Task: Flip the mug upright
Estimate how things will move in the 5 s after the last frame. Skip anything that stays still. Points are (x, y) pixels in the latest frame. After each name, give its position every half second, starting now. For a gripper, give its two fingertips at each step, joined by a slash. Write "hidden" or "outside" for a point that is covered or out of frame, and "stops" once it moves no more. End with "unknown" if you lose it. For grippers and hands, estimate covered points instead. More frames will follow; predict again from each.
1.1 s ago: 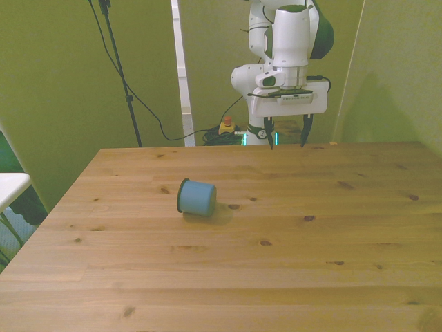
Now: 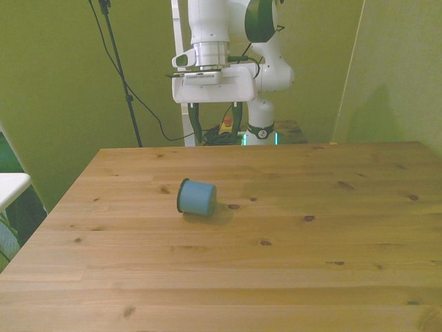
gripper: (202, 140)/(232, 140) (176, 145)/(204, 146) (159, 155)/(186, 154) (160, 168)/(187, 166) (167, 178)/(192, 170) (180, 190)/(204, 178) (186, 195)/(208, 181) (192, 192)/(212, 174) (195, 193)/(213, 172) (198, 191)/(214, 169) (197, 190)/(212, 170)

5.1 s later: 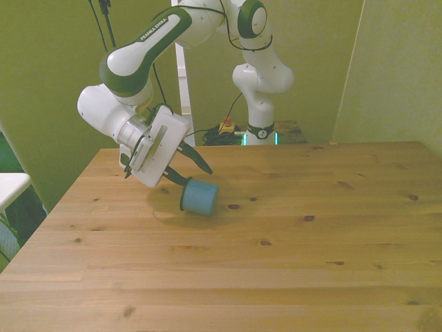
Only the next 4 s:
blue enamel mug: (199, 196) (209, 198) (207, 196) (203, 180) (215, 193) (212, 212) (209, 223) stops
gripper: (198, 189)/(210, 171) (201, 187)/(207, 177) (204, 178)/(204, 178) (209, 162)/(209, 162) (221, 177)/(221, 177) (225, 205)/(225, 205) (226, 214)/(226, 214) (223, 213)/(227, 214) (221, 198)/(238, 198)

